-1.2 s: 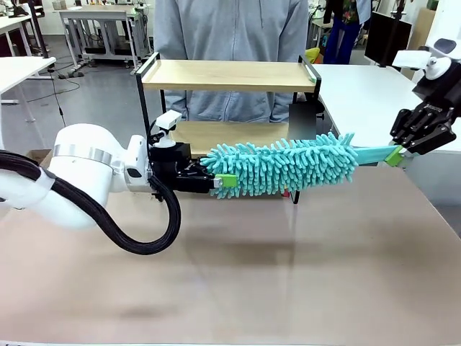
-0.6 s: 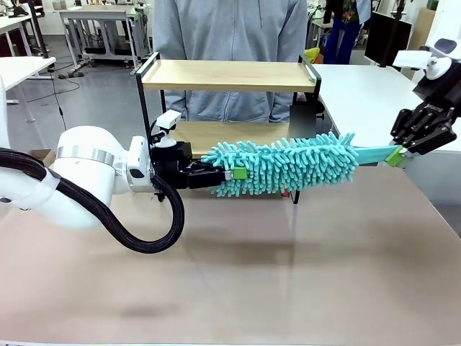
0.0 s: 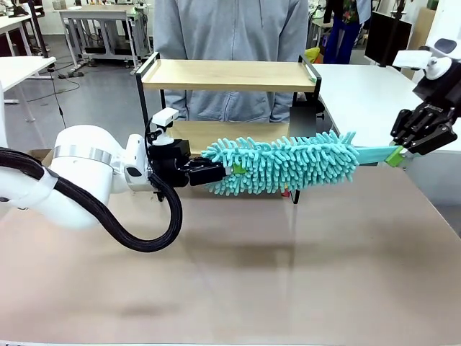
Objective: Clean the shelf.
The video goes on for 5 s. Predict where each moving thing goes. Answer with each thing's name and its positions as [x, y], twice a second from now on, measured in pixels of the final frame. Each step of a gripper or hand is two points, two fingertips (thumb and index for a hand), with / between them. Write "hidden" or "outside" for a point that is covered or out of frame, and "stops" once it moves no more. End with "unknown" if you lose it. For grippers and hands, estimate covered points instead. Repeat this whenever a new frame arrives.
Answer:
turquoise microfiber duster: [308, 161] [308, 162] [310, 164] [310, 164] [309, 165] [258, 99] [206, 50] [150, 64] [94, 79] [49, 92] [50, 97]
robot's left gripper: [249, 169]/[250, 166] [248, 169]/[249, 167] [249, 170]/[250, 167] [249, 170]/[250, 167] [249, 170]/[249, 167] [229, 120]/[230, 117] [146, 54]/[145, 52] [35, 6]/[32, 6] [7, 52]/[2, 53] [34, 104]/[29, 105] [37, 113]/[32, 114]
robot's right gripper: [384, 163]/[387, 165] [380, 155]/[398, 168] [386, 128]/[405, 138] [441, 66]/outside [459, 63]/outside stops

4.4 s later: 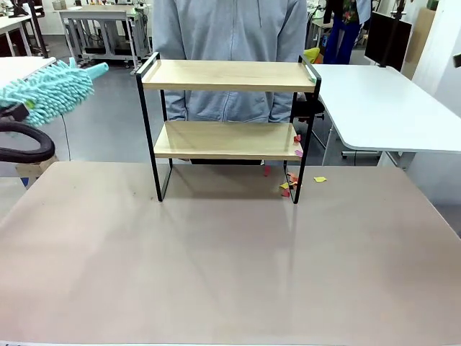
turquoise microfiber duster: [49, 91] [50, 96] [51, 102] [52, 105] [52, 105] [53, 105] [54, 105] [55, 105] [59, 105] [66, 106] [67, 108]
human hand: outside outside outside [91, 120]/[95, 132] [87, 95]/[96, 108] [85, 79]/[98, 94] [85, 79]/[99, 94] [86, 79]/[100, 94] [90, 78]/[104, 94] [97, 80]/[111, 95] [101, 82]/[113, 98]
robot's left gripper: [28, 98]/[23, 99] [36, 113]/[31, 113] [37, 114]/[32, 115] [37, 114]/[32, 115] [37, 114]/[32, 115] [37, 113]/[32, 114] [39, 113]/[28, 115] [39, 109]/[18, 112] outside outside outside

